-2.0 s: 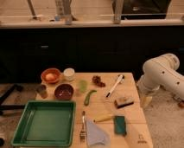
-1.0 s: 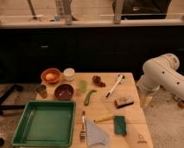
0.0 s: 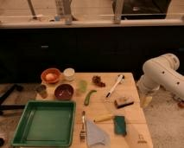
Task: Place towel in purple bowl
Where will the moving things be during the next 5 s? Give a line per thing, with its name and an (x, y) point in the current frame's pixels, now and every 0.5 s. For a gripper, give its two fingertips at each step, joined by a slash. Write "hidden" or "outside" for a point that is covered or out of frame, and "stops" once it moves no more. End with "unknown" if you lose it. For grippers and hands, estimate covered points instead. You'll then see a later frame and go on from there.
robot's right gripper: (142, 106)/(137, 86) (142, 106)/(137, 86) (142, 106)/(137, 86) (142, 106)/(137, 86) (142, 106)/(137, 86) (142, 108)/(136, 87) (141, 116)/(133, 95) (137, 130)/(130, 106) (139, 138)/(130, 112) (139, 138)/(130, 112) (126, 146)/(119, 119)

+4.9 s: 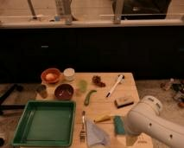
light blue towel: (97, 135) (97, 135) (97, 135) (97, 135) (97, 135) (97, 135) (97, 134) (99, 137) (103, 138) (102, 139) (101, 140)
robot's right gripper: (128, 144)/(121, 117) outside/(113, 124) outside/(101, 128) outside/(95, 128) outside/(92, 125) outside/(93, 128) (97, 143)/(95, 135) (97, 140)/(97, 139) (102, 142)/(102, 140) (101, 140)/(101, 138) (100, 139)/(100, 137)

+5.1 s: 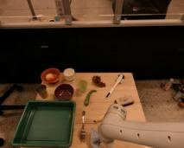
light blue towel: (101, 140) (97, 137) (91, 134) (84, 128) (76, 122) (69, 115) (64, 109) (61, 104) (60, 100) (59, 97) (59, 94)
robot's right gripper: (100, 139)/(100, 137) (100, 138)/(99, 137) (90, 134)/(90, 132) (83, 127)/(82, 126) (75, 120)/(74, 119) (68, 113)/(67, 112) (62, 109)/(61, 107) (58, 103)/(57, 101) (58, 102)/(58, 101) (58, 99)/(58, 98) (58, 93)/(57, 92)

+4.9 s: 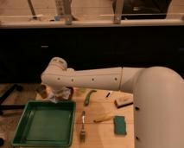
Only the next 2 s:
light blue towel: (59, 95) (60, 92) (61, 89) (63, 89) (64, 89)
robot's right gripper: (58, 94)/(57, 93) (58, 91)/(58, 90) (59, 88)/(58, 87) (61, 88)/(60, 87) (62, 90)/(61, 86)

